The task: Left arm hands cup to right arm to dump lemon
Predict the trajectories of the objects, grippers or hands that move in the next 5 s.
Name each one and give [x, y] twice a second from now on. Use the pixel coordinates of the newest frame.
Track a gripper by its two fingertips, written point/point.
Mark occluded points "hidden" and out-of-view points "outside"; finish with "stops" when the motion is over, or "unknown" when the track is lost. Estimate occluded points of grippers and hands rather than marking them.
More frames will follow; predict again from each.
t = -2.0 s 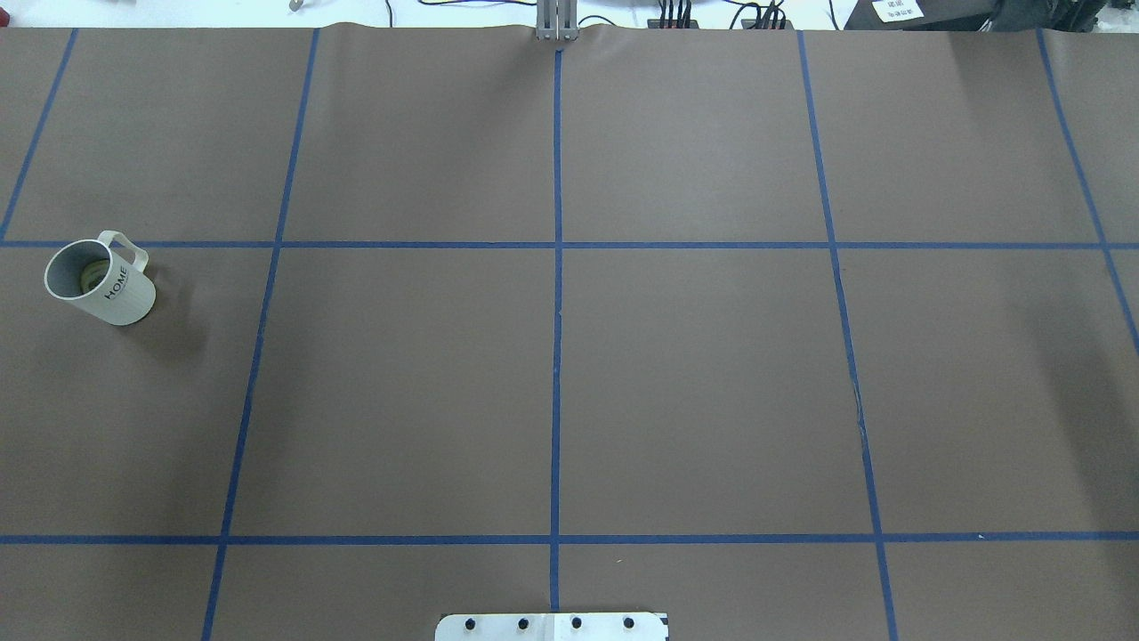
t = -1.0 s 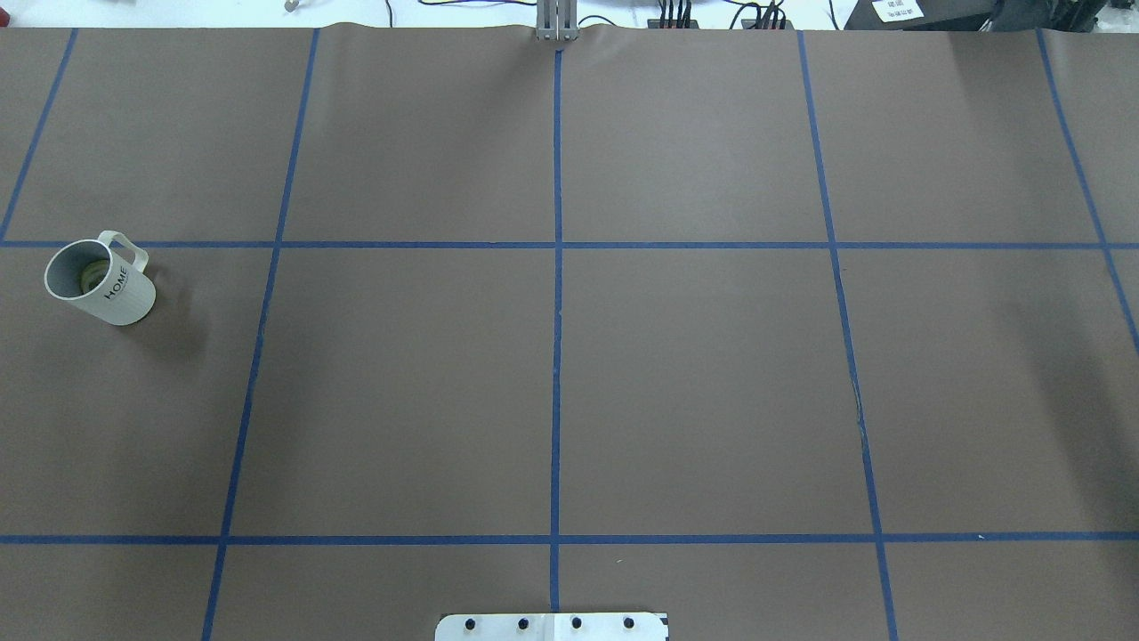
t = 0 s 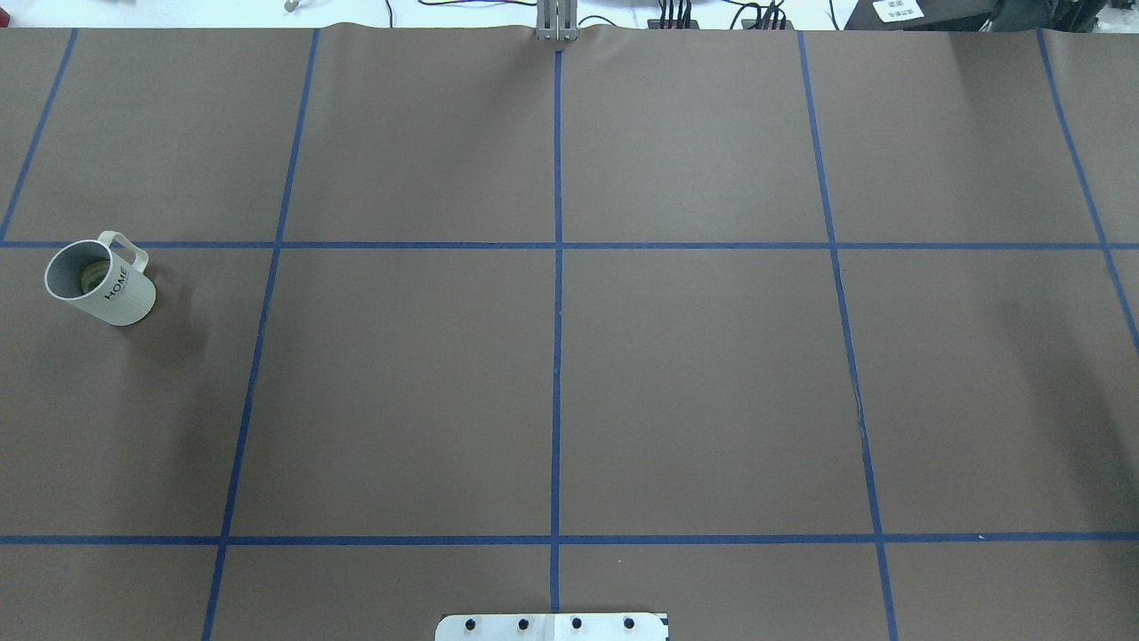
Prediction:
white mug: [101, 280] [101, 280] [101, 280] [101, 280] [101, 284] [113, 260] [162, 207] [258, 153] [354, 98] [442, 63] [501, 87]
lemon: [96, 278] [96, 278] [96, 278] [96, 278] hidden hidden hidden hidden hidden hidden [492, 84]
robot's left gripper: outside outside/[24, 258] outside/[48, 269] [19, 272]/[68, 278] [56, 280]/[64, 281] [62, 269]/[64, 270] [101, 191]/[103, 190] [193, 103]/[195, 101] [307, 74]/[308, 71] [398, 83]/[400, 80] [465, 113]/[466, 110]
robot's right gripper: outside [1102, 240]/outside [1097, 243]/outside [1097, 243]/outside [1097, 244]/outside [1090, 232]/outside [1040, 161]/[1094, 119] [934, 103]/[989, 61] [756, 93]/[818, 46] [625, 119]/[684, 66] [565, 155]/[618, 95]

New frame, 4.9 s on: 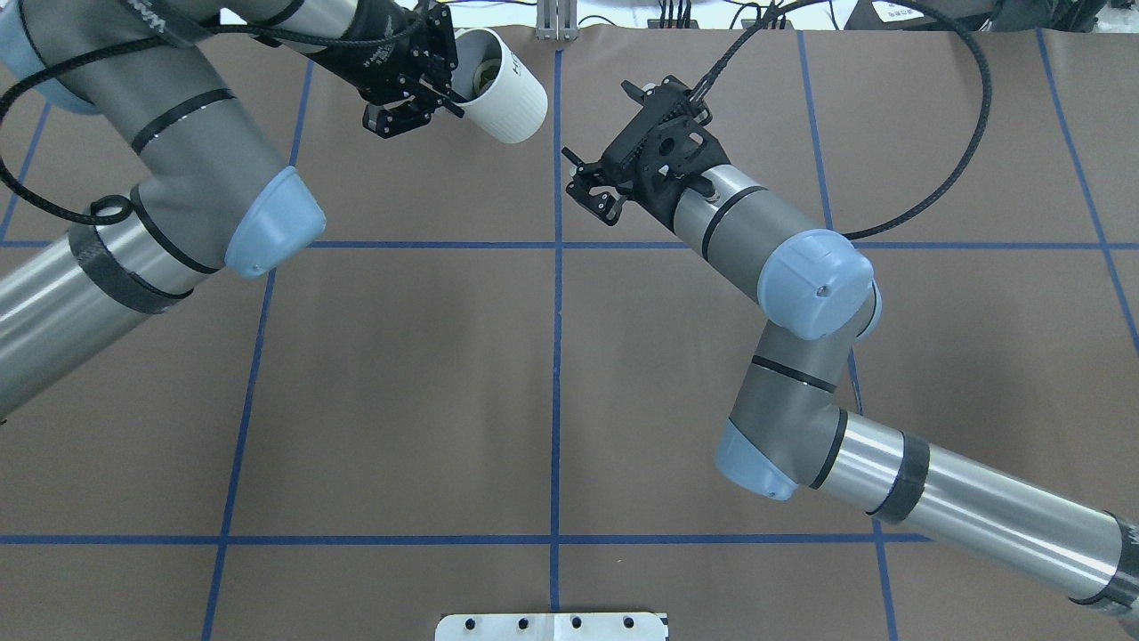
white mug: [498, 85] [524, 102] [548, 118] [556, 123] [563, 127] [572, 133] stops
lemon: [489, 82] [516, 97] [541, 112] [547, 117] [554, 121] [563, 128] [568, 130] [570, 130] [572, 132] [575, 139] [578, 142]
robot's left gripper: [457, 109]/[458, 106] [495, 126]/[497, 123] [509, 143]/[510, 140] [515, 147]/[516, 144] [520, 151]/[522, 148] [531, 158]/[533, 155] [533, 160]/[535, 158] [535, 160]/[537, 158] [539, 162]/[541, 160] [539, 176]/[547, 163] [471, 183]/[527, 116]
robot's right gripper: [570, 152]/[624, 92] [547, 177]/[599, 118] [548, 179]/[599, 120] [550, 178]/[602, 119] [553, 179]/[605, 120] [553, 179]/[605, 120] [554, 176]/[607, 118] [556, 176]/[608, 119] [555, 179]/[608, 122] [553, 179]/[602, 126] [558, 181]/[611, 133]

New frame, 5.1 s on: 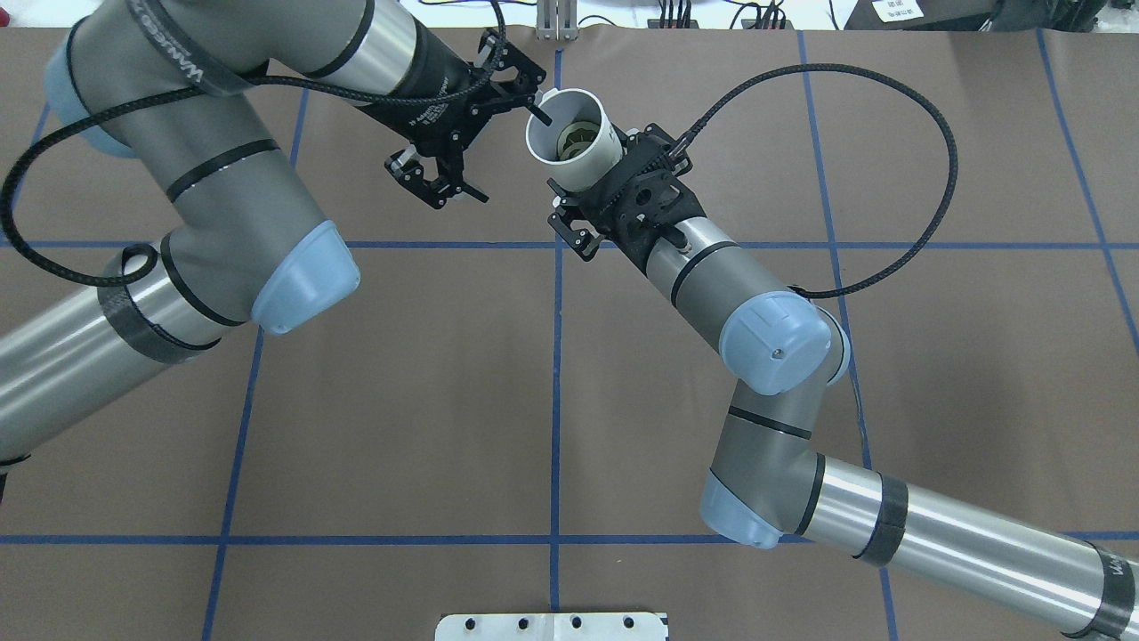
white mug: [575, 141] [644, 78] [742, 39] [877, 37] [1018, 88] [1132, 128] hidden hidden hidden hidden hidden
lemon: [578, 142] [635, 89] hidden hidden hidden hidden hidden hidden hidden hidden hidden
robot's left gripper: [451, 173]/[510, 106] [309, 142]/[374, 96] [165, 125]/[236, 118] [30, 123]/[103, 142] outside/[38, 159] stops
robot's right gripper: [563, 177]/[617, 131] [615, 120]/[675, 87] [700, 87]/[762, 61] [824, 77]/[890, 65] [986, 104]/[1048, 101] [1133, 159]/outside outside outside outside outside outside

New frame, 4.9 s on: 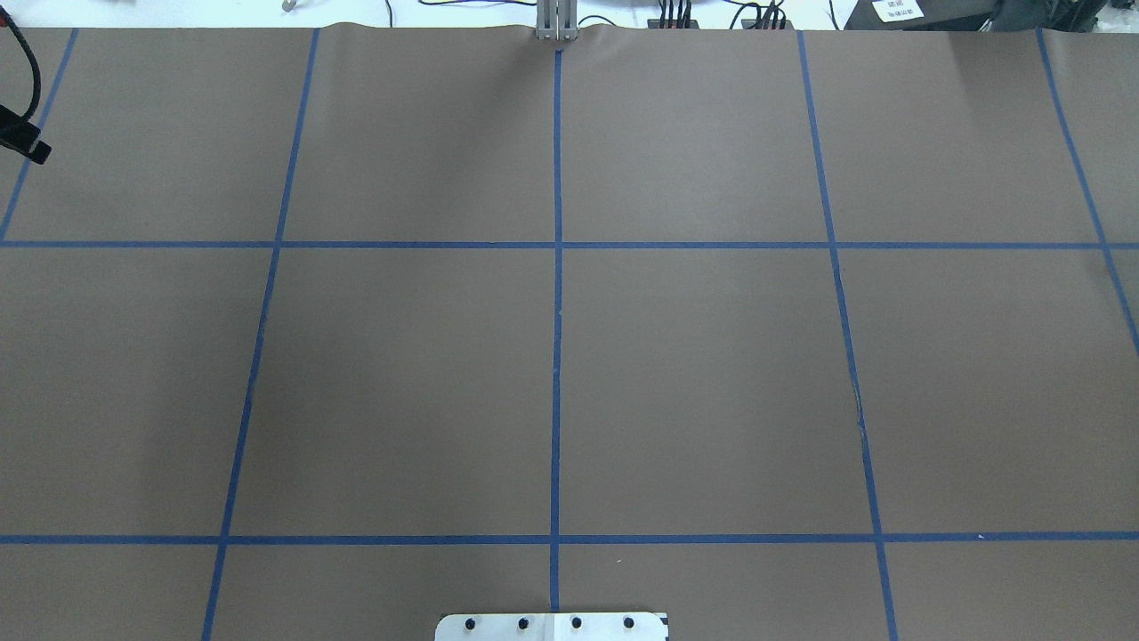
robot's right gripper: outside outside outside outside outside outside outside outside outside outside [1057, 156]/[1112, 122]

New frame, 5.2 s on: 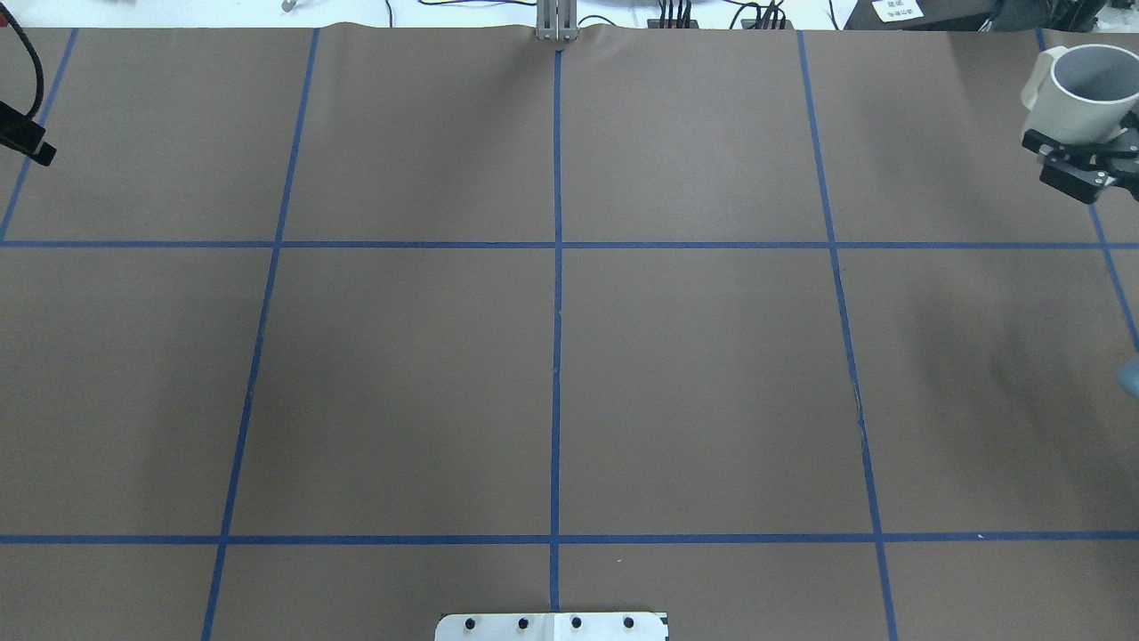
white mug: [1080, 94] [939, 53] [791, 63] [705, 82] [639, 102] [598, 117] [584, 126] [578, 128] stops
robot's left gripper: outside/[50, 156] [8, 115]/[83, 129] [164, 105]/[239, 99] [323, 115]/[398, 90] [434, 121]/[503, 81] [465, 127]/[533, 83] [482, 142]/[550, 99] [506, 154]/[558, 122] [522, 152]/[555, 133] stops
robot's right gripper: [1010, 120]/[1064, 84] [890, 86]/[947, 52] [742, 96]/[800, 66] [654, 120]/[714, 93] [595, 132]/[655, 105] [586, 151]/[644, 124] [569, 161]/[625, 129] [565, 161]/[621, 129] stops

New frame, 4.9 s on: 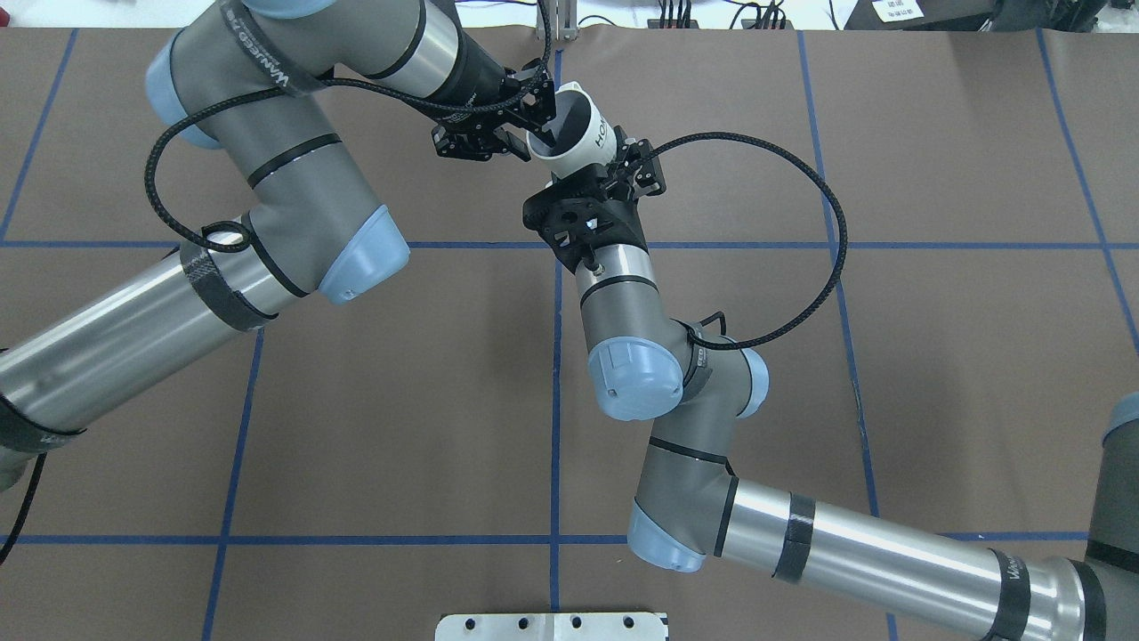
white mug: [573, 134] [574, 133] [575, 132] [578, 133] [580, 137] [582, 141] [581, 139] [558, 134] [518, 133] [414, 155] [297, 182]
robot's left gripper: [527, 153]/[550, 140] [528, 154]/[548, 143] [533, 151]/[543, 145] [536, 150]/[538, 148] [535, 150]/[538, 148] [535, 150]/[538, 148] [532, 148]/[535, 146] [520, 142]/[523, 140] [464, 139]/[467, 138] [381, 151]/[384, 150] [261, 179]/[264, 178]
robot's right gripper: [560, 166]/[616, 134] [560, 166]/[616, 134] [560, 164]/[616, 132] [556, 170]/[620, 134] [547, 200]/[613, 164] [555, 239]/[624, 203] [560, 210]/[635, 171] [612, 123]/[688, 85] [692, 57]/[768, 24] [774, 47]/[851, 24] [879, 42]/[954, 34]

